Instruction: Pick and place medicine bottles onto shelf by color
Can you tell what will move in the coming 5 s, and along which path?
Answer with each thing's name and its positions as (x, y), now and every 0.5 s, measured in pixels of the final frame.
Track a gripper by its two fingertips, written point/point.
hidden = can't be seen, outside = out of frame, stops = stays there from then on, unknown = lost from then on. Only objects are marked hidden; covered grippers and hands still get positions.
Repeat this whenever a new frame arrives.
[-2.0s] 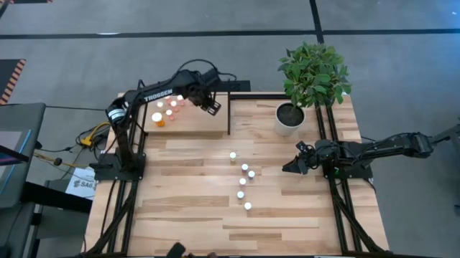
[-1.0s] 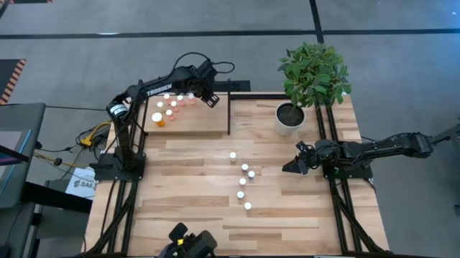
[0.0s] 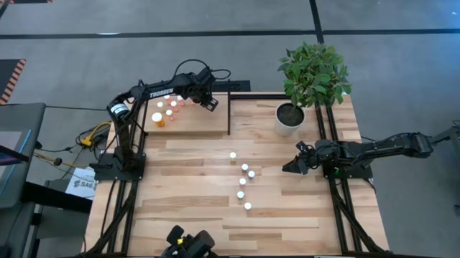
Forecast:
robot's left gripper: (202, 99)/(206, 101) (201, 98)/(206, 101) (201, 92)/(209, 96) (200, 81)/(208, 86) (210, 92)/(218, 98) (217, 123)/(226, 130) (225, 157)/(234, 163) (228, 159)/(239, 164) (227, 153)/(238, 158) (230, 152)/(238, 156) (231, 153)/(236, 156)

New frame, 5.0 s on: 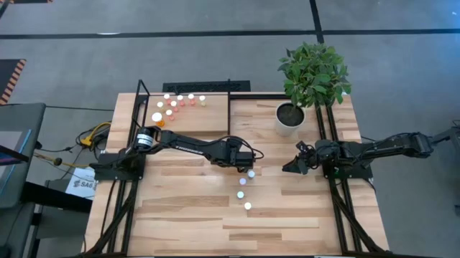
robot's left gripper: (231, 153)/(236, 156) (230, 154)/(234, 157) (218, 138)/(223, 140) (211, 118)/(216, 120) (209, 101)/(213, 105) (212, 95)/(215, 98) (213, 97)/(216, 100) (212, 98)/(216, 102) (211, 97)/(215, 100) (211, 92)/(218, 99) (206, 90)/(216, 97)

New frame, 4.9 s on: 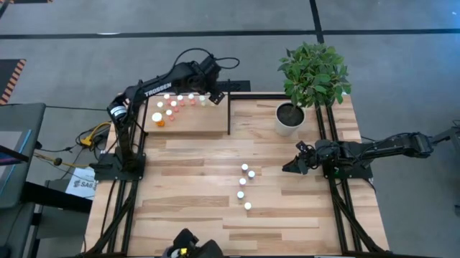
robot's left gripper: (207, 87)/(216, 95) (209, 109)/(219, 117) (221, 145)/(233, 152) (234, 173)/(245, 181) (238, 178)/(249, 186) (239, 176)/(248, 183) (241, 179)/(244, 182) (232, 166)/(235, 169) (210, 135)/(214, 138) (192, 115)/(196, 117) (188, 110)/(193, 111)

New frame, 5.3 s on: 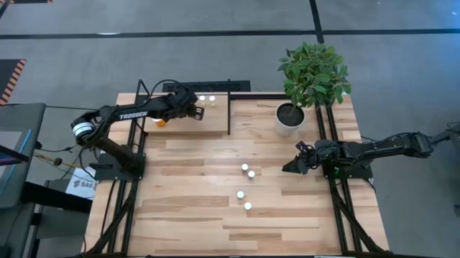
robot's left gripper: (188, 106)/(193, 108) (186, 109)/(191, 110) (184, 107)/(189, 107) (183, 105)/(190, 106) (180, 99)/(191, 100) (187, 102)/(198, 105) (206, 116)/(215, 120) (228, 148)/(236, 157) (233, 169)/(243, 177) (229, 185)/(240, 191) (234, 187)/(246, 193)

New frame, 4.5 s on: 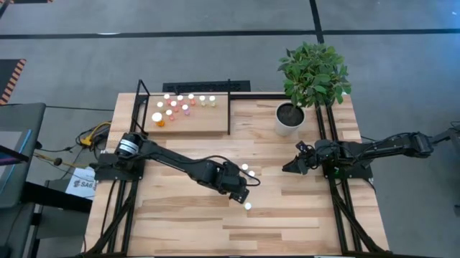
dark purple bottle with white cap: hidden hidden hidden (240, 196) (240, 196) hidden hidden hidden hidden (200, 117) (199, 115)
robot's left gripper: (229, 185)/(240, 191) (234, 187)/(246, 193) (233, 187)/(249, 194) (232, 189)/(249, 195) (232, 189)/(248, 194) (234, 191)/(243, 193) (234, 191)/(239, 192) (232, 184)/(237, 185) (217, 147)/(222, 150) (204, 125)/(208, 127) (195, 113)/(199, 115)

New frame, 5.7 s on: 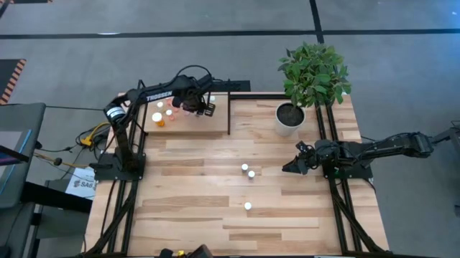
robot's left gripper: (195, 111)/(199, 112) (194, 108)/(199, 109) (194, 107)/(199, 108) (192, 106)/(201, 108) (190, 100)/(202, 104) (205, 103)/(217, 108) (229, 129)/(240, 138) (237, 158)/(248, 167) (245, 181)/(256, 192) (240, 205)/(247, 221) (243, 209)/(250, 224)

